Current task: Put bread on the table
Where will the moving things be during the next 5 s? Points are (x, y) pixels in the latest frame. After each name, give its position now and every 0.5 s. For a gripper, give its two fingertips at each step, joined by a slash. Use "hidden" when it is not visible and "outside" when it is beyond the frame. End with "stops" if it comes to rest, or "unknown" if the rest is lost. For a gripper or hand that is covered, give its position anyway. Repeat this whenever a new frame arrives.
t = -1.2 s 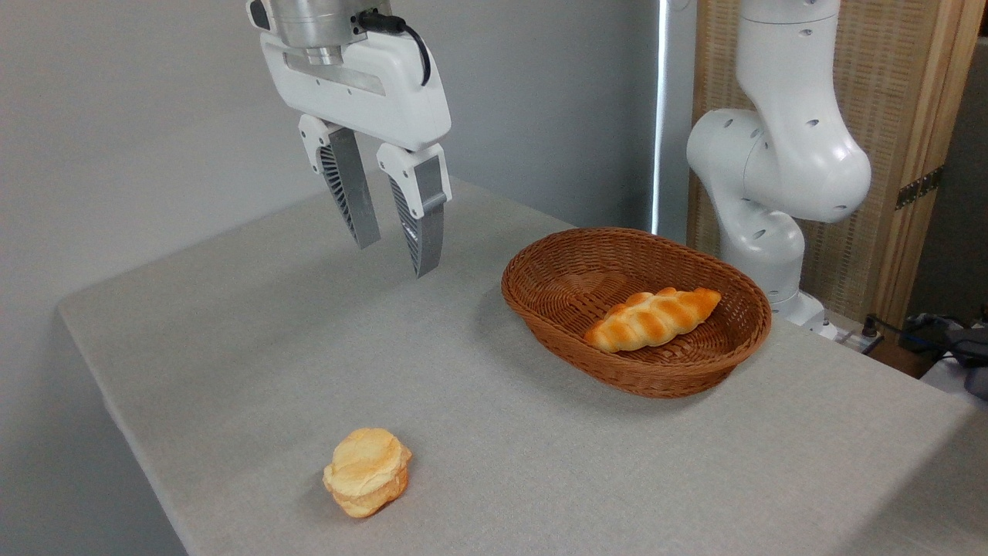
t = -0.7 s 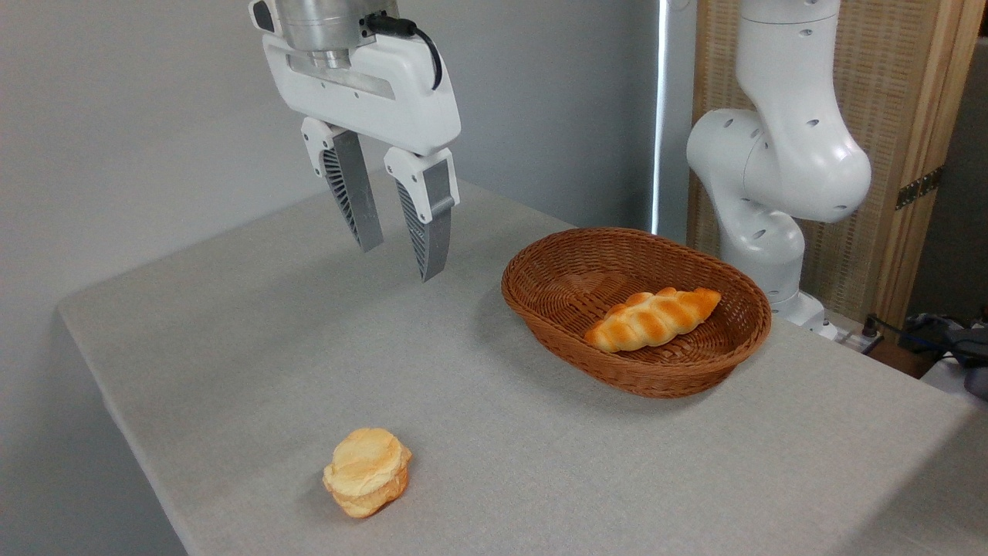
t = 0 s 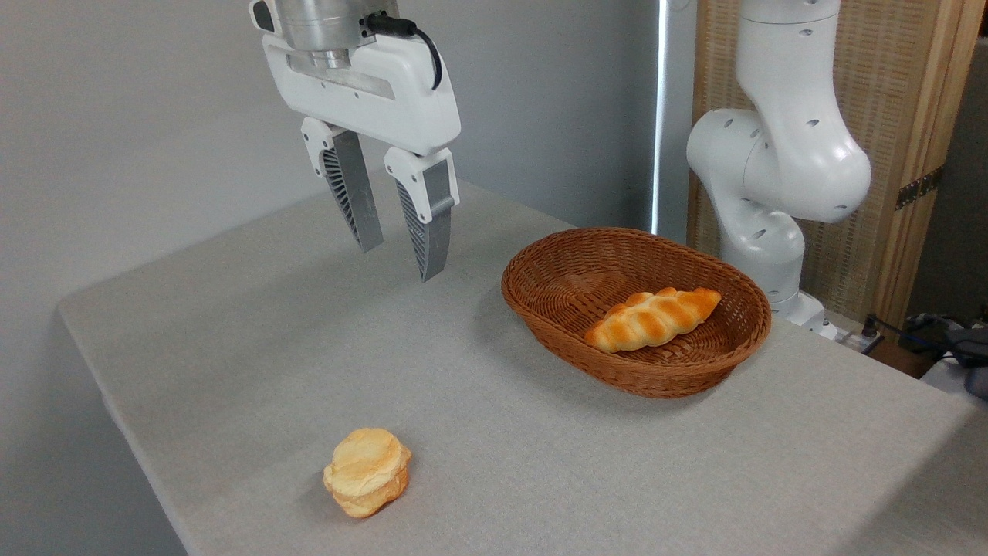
long golden croissant bread: (653, 320) (653, 320) (653, 320) (653, 320) (653, 320) (653, 320) (653, 320) (653, 320) (651, 318) (624, 275) (503, 252)
robot gripper: (367, 250)/(426, 281) (442, 225)/(498, 257) (526, 220)/(575, 257) (625, 244)/(659, 295) (634, 274)/(666, 322) (633, 287)/(664, 335) (630, 297)/(658, 343) (631, 302)/(657, 344) (641, 315)/(650, 333) (616, 271)/(625, 288) (496, 247)/(507, 264)

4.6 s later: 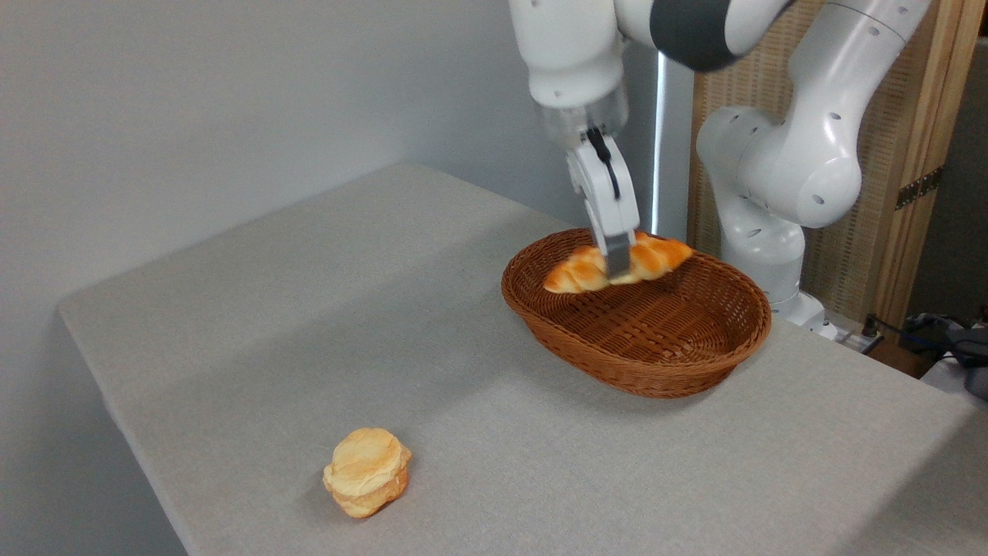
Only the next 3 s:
long golden croissant bread: (617, 264) (474, 249) (387, 329) (351, 366) (352, 390) (353, 404) (352, 404)
robot gripper: (610, 259)/(619, 276) (468, 244)/(479, 261) (378, 325)/(389, 342) (340, 355)/(354, 379) (333, 350)/(355, 384) (336, 322)/(371, 357) (345, 278)/(398, 312)

